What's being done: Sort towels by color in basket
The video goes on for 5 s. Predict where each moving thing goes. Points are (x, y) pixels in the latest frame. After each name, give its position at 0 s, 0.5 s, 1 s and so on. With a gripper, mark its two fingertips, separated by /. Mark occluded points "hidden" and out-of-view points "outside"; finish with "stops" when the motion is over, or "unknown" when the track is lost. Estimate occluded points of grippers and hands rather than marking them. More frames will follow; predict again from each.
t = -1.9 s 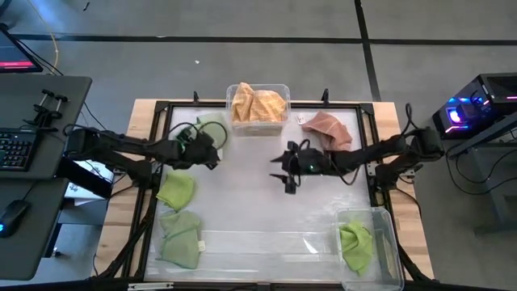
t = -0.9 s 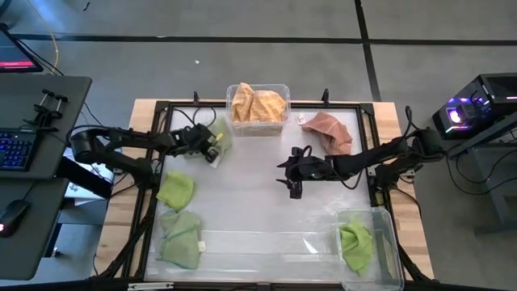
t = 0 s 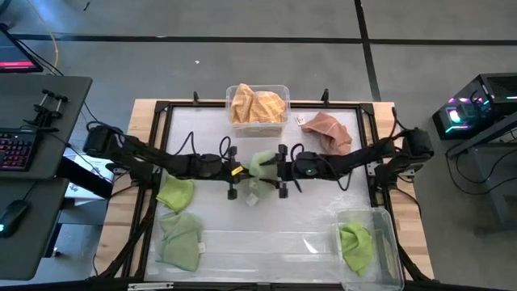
pale green towel: (263, 174) (277, 175) (291, 177) (340, 224) (362, 242) (374, 252) (374, 254) (363, 247) (353, 238) (354, 239) (358, 242)
robot's left gripper: (255, 174)/(255, 174) (260, 169)/(260, 170) (247, 155)/(249, 162) (244, 154)/(246, 161) (245, 154)/(246, 160) (247, 152)/(248, 159) (250, 149)/(251, 156) stops
robot's right gripper: (259, 179)/(259, 165) (261, 172)/(261, 168) (294, 174)/(294, 171) (346, 216)/(346, 214) (366, 239)/(368, 236) (359, 251)/(366, 244) (368, 246)/(377, 242) (358, 244)/(364, 238) (362, 235)/(370, 228) (359, 250)/(364, 246) (365, 256)/(366, 255)

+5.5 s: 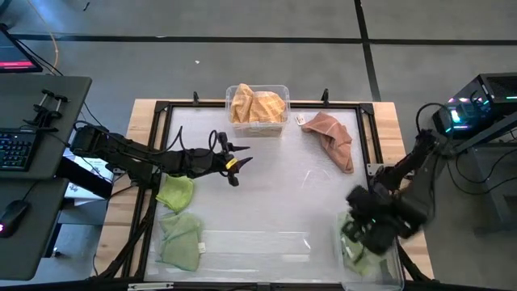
dusty pink towel: (332, 138) (332, 138) (332, 139) (332, 140) (332, 140) (333, 141) (332, 140) (325, 141) (288, 164) (284, 179) (286, 178)
robot's left gripper: (250, 148)/(252, 157) (251, 150)/(253, 158) (251, 150)/(253, 158) (251, 151)/(253, 160) (251, 150)/(253, 159) (250, 153)/(252, 161) (249, 151)/(251, 160) (249, 152)/(251, 160) (251, 161)/(252, 170) stops
robot's right gripper: (348, 211)/(349, 210) (320, 143)/(327, 136) (320, 128)/(330, 122) (323, 130)/(330, 125) (325, 128)/(326, 128) (332, 139)/(336, 136) (329, 146)/(336, 142) (319, 149)/(319, 149) (278, 178)/(278, 177) (281, 167)/(285, 160) (296, 170)/(301, 162)

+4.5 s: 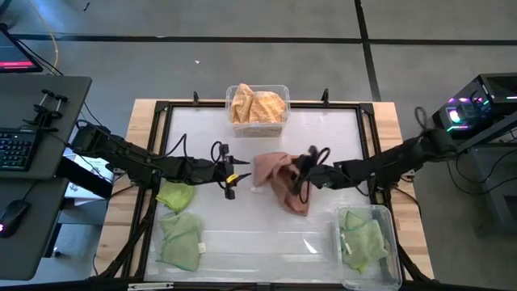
dusty pink towel: (284, 179) (286, 178) (284, 178) (282, 177) (283, 178) (278, 178) (278, 173) (259, 111) (254, 92) (257, 98) (259, 100)
robot's left gripper: (250, 164)/(251, 173) (251, 164)/(252, 173) (262, 168)/(263, 176) (257, 163)/(258, 171) (259, 167)/(260, 175) (262, 171)/(262, 179) (242, 158)/(246, 166) (218, 148)/(223, 156) (217, 151)/(223, 158) (221, 155)/(226, 161) (222, 155)/(227, 161)
robot's right gripper: (281, 167)/(285, 160) (296, 170)/(301, 162) (287, 164)/(292, 158) (284, 190)/(286, 182) (280, 181)/(282, 169) (273, 184)/(274, 177) (274, 172)/(275, 170) (269, 122)/(270, 120) (249, 84)/(250, 83) (260, 106)/(260, 104) (263, 111)/(264, 104)

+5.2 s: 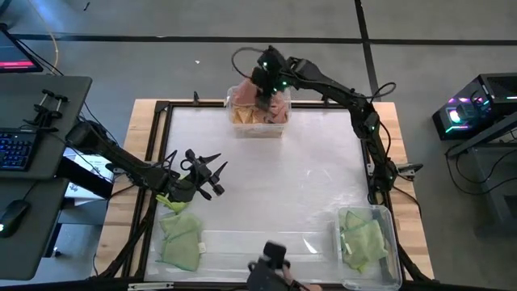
robot's left gripper: (222, 155)/(227, 161) (222, 155)/(227, 161) (222, 155)/(227, 161) (222, 155)/(227, 162) (222, 155)/(227, 162) (221, 155)/(227, 162) (221, 155)/(227, 162) (221, 155)/(227, 162) (221, 158)/(227, 165) (221, 164)/(226, 171) (225, 167)/(229, 175)
robot's right gripper: (255, 96)/(258, 89) (250, 90)/(253, 86) (256, 110)/(257, 107) (259, 106)/(261, 101) (251, 94)/(253, 89) (256, 110)/(258, 107) (261, 100)/(262, 97) (271, 109)/(273, 107) (262, 108)/(264, 105) (262, 151)/(262, 147) (267, 186)/(267, 183)

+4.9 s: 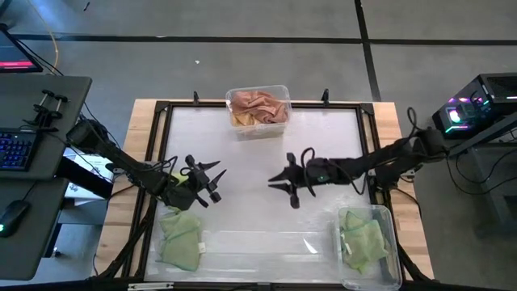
lime green towel: (176, 191) (176, 191) (181, 191) (215, 191) (226, 196) (265, 208) (311, 222) (346, 241) (361, 253) (362, 256) (363, 257)
robot's left gripper: (221, 162)/(226, 169) (193, 189)/(196, 195) (180, 189)/(184, 193) (222, 193)/(222, 193) (233, 197)/(233, 197) (235, 188)/(236, 193) (228, 185)/(230, 192) (231, 185)/(233, 191) (236, 183)/(238, 190) (238, 185)/(239, 192) (239, 189)/(240, 195)
robot's right gripper: (268, 184)/(268, 180) (254, 195)/(255, 188) (245, 212)/(245, 205) (231, 204)/(230, 196) (234, 203)/(234, 191) (244, 186)/(244, 186) (309, 213)/(309, 212) (363, 247)/(363, 247) (365, 245)/(366, 244) (372, 261)/(378, 258) (316, 225)/(318, 218)

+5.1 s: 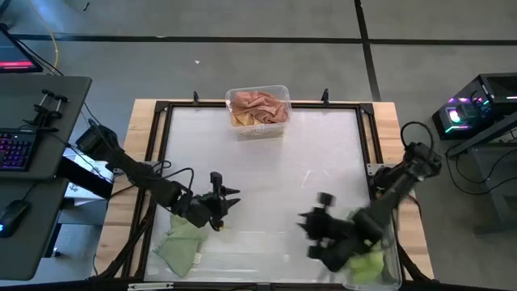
pale green towel: (181, 244) (182, 244) (185, 245) (228, 207) (251, 202) (269, 206) (287, 209) (333, 219) (349, 229) (361, 239) (363, 244)
robot's left gripper: (240, 191)/(241, 198) (189, 216)/(189, 221) (188, 235)/(188, 239) (225, 201)/(225, 201) (237, 195)/(237, 195) (234, 187)/(235, 189) (219, 175)/(222, 181) stops
robot's right gripper: (299, 222)/(300, 215) (248, 211)/(247, 205) (255, 215)/(255, 208) (255, 214)/(254, 207) (244, 202)/(244, 189) (244, 194)/(244, 193) (283, 196)/(284, 195) (355, 213)/(356, 212) (365, 244)/(366, 244) (373, 252)/(379, 248) (352, 234)/(356, 229)

